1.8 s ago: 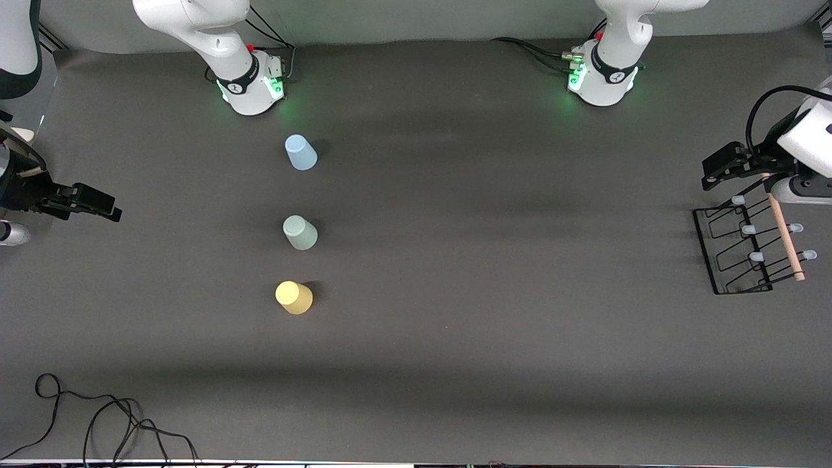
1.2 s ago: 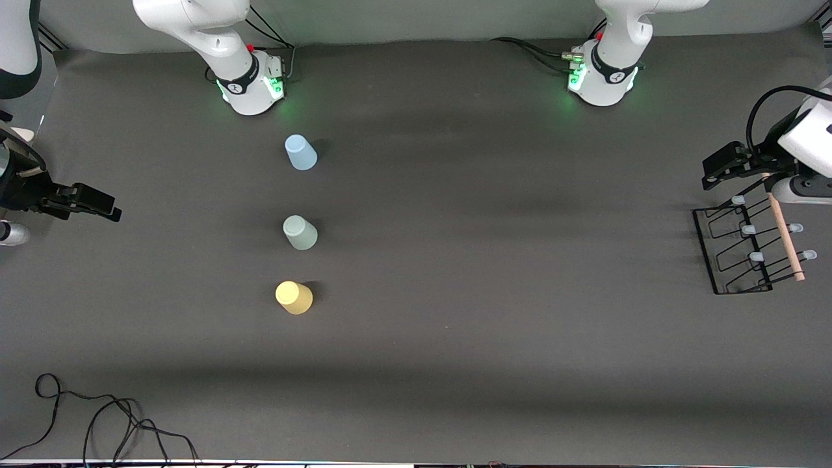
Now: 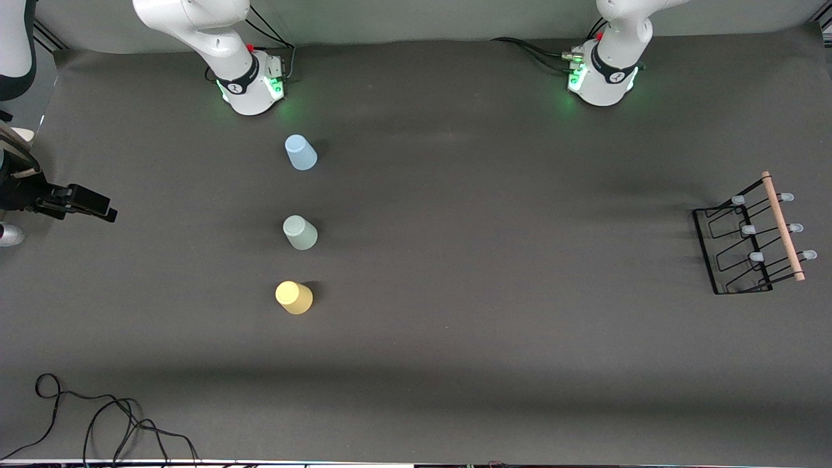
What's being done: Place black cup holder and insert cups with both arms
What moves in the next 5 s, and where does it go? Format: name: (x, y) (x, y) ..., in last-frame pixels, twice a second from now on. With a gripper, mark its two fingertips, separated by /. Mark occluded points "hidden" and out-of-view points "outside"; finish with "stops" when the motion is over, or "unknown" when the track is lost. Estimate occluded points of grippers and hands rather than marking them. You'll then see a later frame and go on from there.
black wire cup holder with wooden handle: (753, 242) (753, 242) (753, 242) (753, 242) (752, 242) (752, 242) (777, 248) (714, 267) (592, 259) (511, 254) (440, 249)
robot's left gripper: outside (814, 189)/outside (782, 211)/(827, 209) (761, 216)/(803, 215) (757, 220)/(793, 219) (771, 220)/(778, 220) (800, 224)/(807, 223) (740, 244)/(748, 244) (595, 235)/(603, 234) (490, 227)/(498, 226) (427, 225)/(433, 224)

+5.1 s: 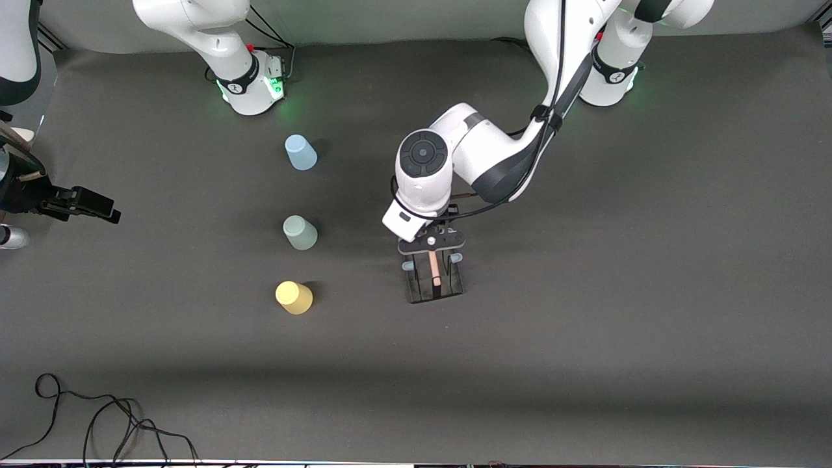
robot's left gripper: (424, 227)/(431, 226) (415, 227)/(421, 226) (411, 226)/(418, 226) (410, 233)/(443, 226) (535, 203)/(588, 199) (663, 210)/(719, 209) (672, 208)/(723, 205) (701, 196)/(755, 191) (707, 186)/(762, 182) stops
robot's right gripper: (71, 216)/(117, 219) (71, 216)/(117, 219) (71, 216)/(117, 219) (71, 216)/(117, 218) (74, 213)/(119, 217) (137, 205)/(180, 214) (198, 209)/(238, 217) (250, 215)/(284, 221) (270, 227)/(302, 232) (278, 232)/(307, 236) (280, 230)/(302, 233)

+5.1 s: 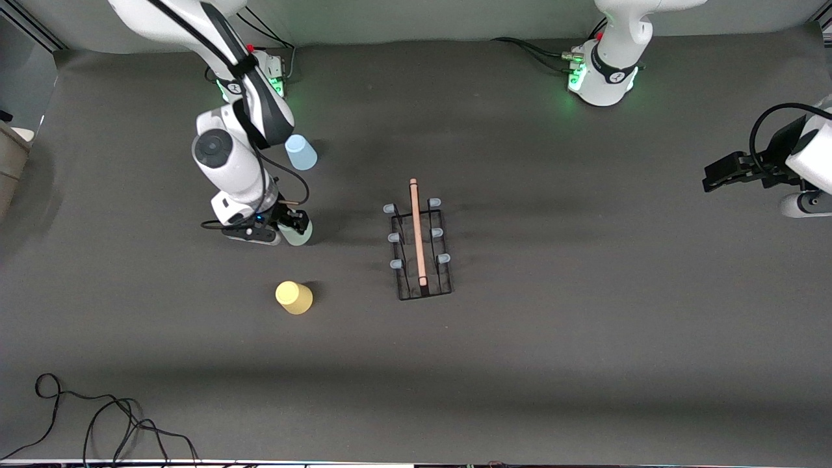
pale green cup: (295, 229) (326, 221) (357, 214) (383, 209) (390, 213) stops
robot's left gripper: (707, 186)/(762, 183) (707, 188)/(761, 185) (711, 193)/(766, 190) (708, 196)/(762, 193) (708, 198)/(762, 195) (708, 201)/(762, 197) (710, 203)/(765, 200) stops
robot's right gripper: (279, 228)/(301, 231) (282, 206)/(305, 213) (351, 198)/(374, 208) (366, 206)/(389, 217) (376, 209)/(398, 219) (367, 211)/(399, 227) (305, 243)/(341, 255) (252, 282)/(288, 290) (268, 295)/(301, 303) (275, 292)/(306, 300) (280, 287)/(303, 293)

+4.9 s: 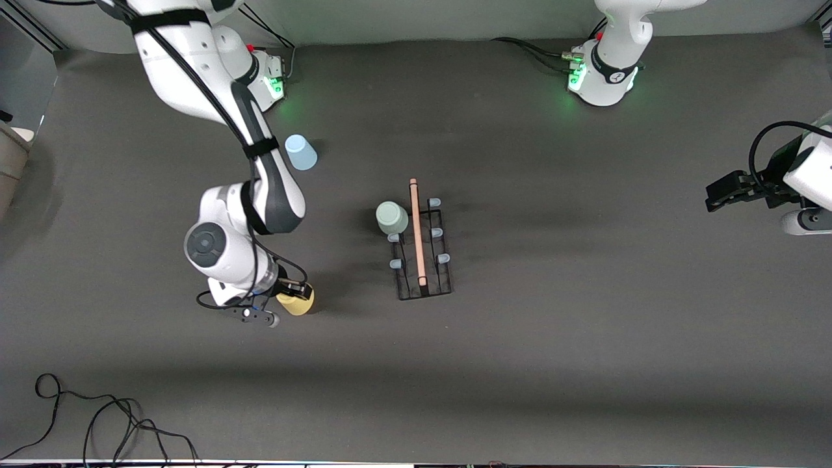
yellow cup: (295, 298) (314, 273) (374, 255) (390, 263) (395, 265) stops
robot's right gripper: (281, 290)/(304, 296) (301, 264)/(324, 274) (365, 242)/(388, 254) (380, 253)/(402, 266) (369, 257)/(400, 274) (266, 243)/(306, 255) (109, 207)/(153, 212) (78, 205)/(127, 210) (80, 207)/(128, 212) (89, 216)/(135, 220) (69, 211)/(116, 215)

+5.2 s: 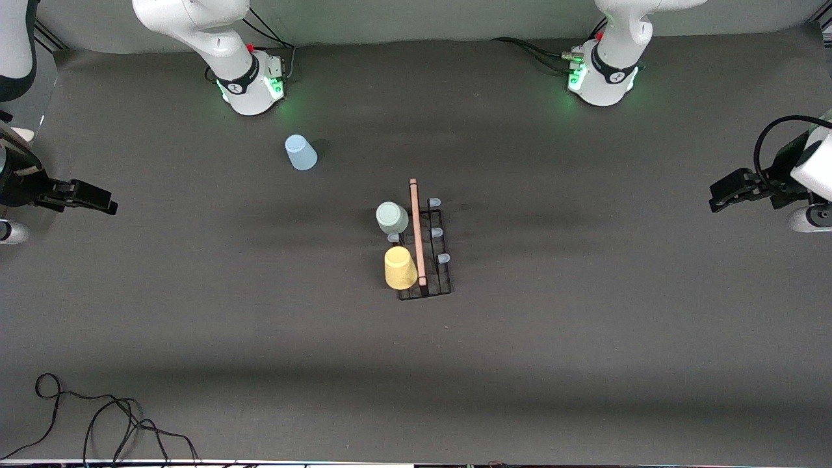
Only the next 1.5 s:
robot's right gripper: (66, 207)/(114, 210) (70, 207)/(116, 210) (76, 209)/(123, 211) (83, 210)/(131, 210)

